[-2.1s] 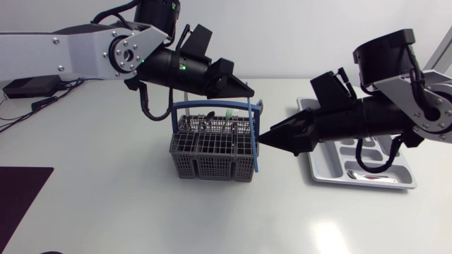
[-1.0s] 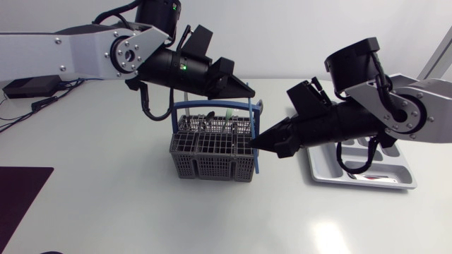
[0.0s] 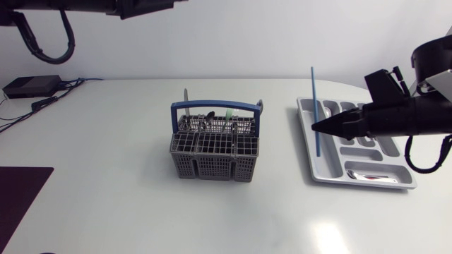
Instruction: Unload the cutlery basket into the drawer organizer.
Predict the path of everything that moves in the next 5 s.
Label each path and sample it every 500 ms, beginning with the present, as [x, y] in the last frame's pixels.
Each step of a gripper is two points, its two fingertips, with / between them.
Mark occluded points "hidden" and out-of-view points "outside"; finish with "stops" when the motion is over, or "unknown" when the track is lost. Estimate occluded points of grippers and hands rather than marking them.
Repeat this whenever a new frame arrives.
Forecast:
blue straw: [315, 111] [317, 126] [319, 141] [321, 152] stops
grey cutlery basket with blue handle: [215, 145] [215, 145] [215, 145] [215, 145] [215, 145] [215, 145] [220, 146] [230, 143] [231, 143] [221, 144] [218, 145]
large metal spoon: [254, 126] [254, 126] [254, 126] [254, 126] [254, 126] [251, 126] [252, 135] [253, 141] [251, 144] [229, 150] [227, 150]
light green plastic spoon: [226, 126] [226, 126] [226, 126] [226, 126] [226, 126] [226, 126] [235, 132] [242, 133] [244, 135] [237, 140] [235, 141]
metal table knife: [188, 119] [188, 119] [188, 119] [188, 119] [188, 119] [188, 119] [204, 114] [220, 109] [225, 109] [230, 108] [230, 109]
small metal spoon: [205, 126] [205, 126] [205, 126] [205, 126] [205, 126] [205, 126] [218, 126] [230, 124] [233, 125] [233, 128] [232, 129]
robot's left gripper: [175, 14]/[198, 3] [150, 96]/[177, 110] [144, 123]/[169, 139] [138, 128]/[163, 145] [148, 154]/[169, 175] [166, 168]/[172, 175] [176, 148]/[180, 151] [183, 131]/[187, 134] [190, 133]/[194, 136] [194, 115]/[197, 117] [177, 102]/[182, 103]
robot's right gripper: [311, 129]/[311, 129] [327, 147]/[328, 147] [317, 150]/[319, 150] [315, 122]/[330, 124] [265, 117]/[279, 116] [257, 118]/[259, 118] [255, 137]/[256, 137] [283, 131]/[284, 131] [271, 150]/[271, 150] [248, 161]/[249, 161] [264, 140]/[269, 138]

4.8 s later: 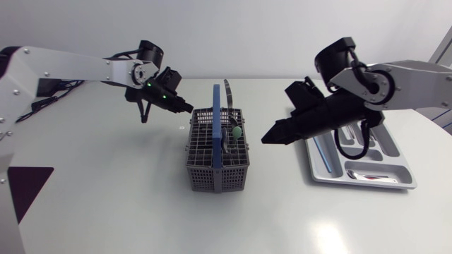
large metal spoon: [227, 150] [227, 150] [227, 150] [227, 150] [227, 150] [227, 149] [231, 146] [234, 143] [238, 145] [243, 147] [246, 145]
robot's left gripper: [185, 112]/[189, 114] [172, 100]/[176, 103] [176, 113]/[181, 119] [175, 125]/[180, 131] [177, 130]/[182, 137] [178, 132]/[183, 139] [181, 134]/[185, 141] [184, 136]/[189, 144] [187, 138]/[191, 146] [194, 150]/[197, 158] [200, 158]/[203, 167]
robot's right gripper: [261, 144]/[263, 144] [262, 132]/[272, 131] [242, 136]/[254, 133] [223, 141]/[235, 138] [224, 140]/[230, 138] [224, 135]/[226, 135] [230, 132]/[230, 132] [235, 127]/[235, 127] [242, 136]/[242, 136] [256, 141]/[256, 141] [268, 144]/[268, 144]

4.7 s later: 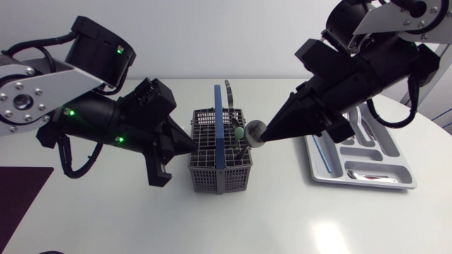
large metal spoon: [245, 147] [247, 144] [250, 138] [254, 120] [259, 102] [262, 88] [261, 89] [260, 89] [260, 90] [262, 94] [262, 88]
robot's left gripper: [196, 153]/[199, 162] [202, 160]/[205, 169] [208, 157]/[211, 169] [228, 143]/[234, 160] [241, 120]/[250, 135] [249, 115]/[259, 130] [250, 109]/[261, 123] [251, 108]/[262, 122] [254, 111]/[259, 117] [255, 116]/[259, 122] [255, 117]/[259, 123]
robot's right gripper: [261, 142]/[261, 142] [272, 140]/[272, 140] [272, 123]/[272, 123] [290, 73]/[290, 73] [288, 61]/[288, 61] [284, 55]/[284, 55] [282, 56]/[282, 56] [281, 55]/[281, 55] [280, 56]/[280, 56] [283, 46]/[283, 53] [288, 61]/[290, 65]

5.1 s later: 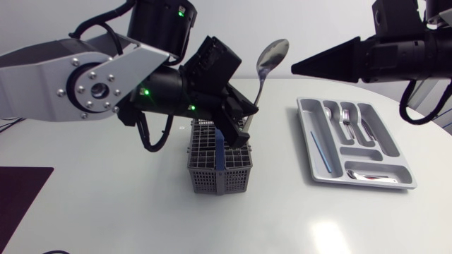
large metal spoon: [261, 86] [258, 82] [254, 78] [251, 73] [252, 75] [251, 75] [253, 75] [291, 83] [331, 95] [345, 106] [340, 114]
robot's left gripper: [255, 115]/[259, 120] [254, 104]/[259, 108] [251, 99]/[256, 102] [252, 97]/[258, 99] [253, 99]/[258, 101] [253, 99]/[259, 101] [250, 97]/[260, 102] [227, 70]/[254, 81] [195, 70]/[222, 83] [189, 77]/[215, 92] [183, 80]/[208, 97]
robot's right gripper: [288, 69]/[291, 71] [270, 80]/[284, 75] [254, 79]/[270, 74] [246, 79]/[262, 76] [242, 76]/[254, 73] [245, 74]/[248, 74] [245, 74]/[245, 74] [282, 74]/[282, 74] [335, 99]/[336, 99] [342, 106]/[343, 106] [337, 114]/[338, 114]

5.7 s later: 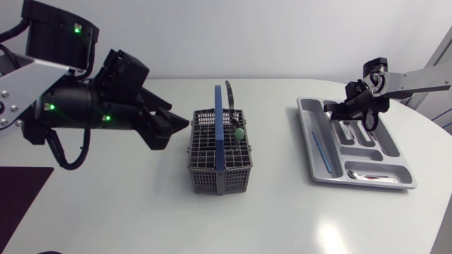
grey cutlery basket with blue handle: [220, 146] [220, 146] [220, 146] [221, 146] [225, 146] [222, 151] [216, 161] [214, 163] [214, 163] [214, 163] [220, 158]
light green plastic spoon: [238, 142] [238, 142] [238, 142] [239, 141] [243, 141] [241, 147] [237, 159] [236, 162] [236, 162] [235, 163] [220, 166]
metal table knife: [231, 110] [231, 110] [231, 110] [231, 110] [232, 110] [232, 113] [233, 122] [235, 124] [237, 124] [238, 125] [252, 133]
small metal spoon: [234, 130] [234, 130] [234, 130] [234, 129] [236, 129] [235, 134] [235, 144] [235, 147] [235, 148] [236, 148] [234, 155]
robot's left gripper: [172, 113]/[194, 136] [172, 160]/[187, 191] [182, 169]/[194, 200] [190, 181]/[195, 197] [195, 184]/[197, 190] [187, 176]/[190, 181] [172, 166]/[174, 170] [184, 194]/[186, 201] [186, 220]/[186, 227] [180, 198]/[182, 203] [174, 165]/[176, 169]
robot's right gripper: [331, 120]/[338, 120] [300, 96]/[309, 95] [259, 106]/[268, 105] [246, 105]/[253, 104] [240, 106]/[240, 106] [238, 111]/[238, 111] [243, 123]/[243, 123] [248, 118]/[248, 118] [244, 120]/[244, 120] [246, 126]/[246, 126] [257, 141]/[257, 141]

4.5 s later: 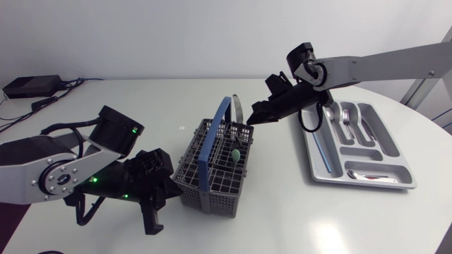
grey cutlery basket with blue handle: [214, 163] [220, 158] [221, 153] [222, 149] [222, 144] stops
light green plastic spoon: [235, 163] [220, 166] [218, 159] [216, 153] [215, 147] stops
metal table knife: [238, 125] [252, 133] [253, 131] [254, 129] stops
robot's left gripper: [180, 198]/[182, 203] [174, 165]/[176, 169] [182, 138]/[184, 141] [186, 130]/[188, 133] [164, 119]/[166, 122] [188, 116]/[193, 122] [205, 132]/[211, 139] [209, 140]/[214, 147] [208, 135]/[213, 142] [203, 125]/[209, 131] [204, 132]/[209, 138]
robot's right gripper: [246, 126]/[246, 126] [257, 141]/[257, 141] [261, 148]/[261, 148] [261, 144]/[261, 144] [266, 133]/[268, 133] [280, 134]/[289, 132] [286, 137]/[296, 135] [288, 143]/[298, 140] [290, 142]/[300, 139] stops

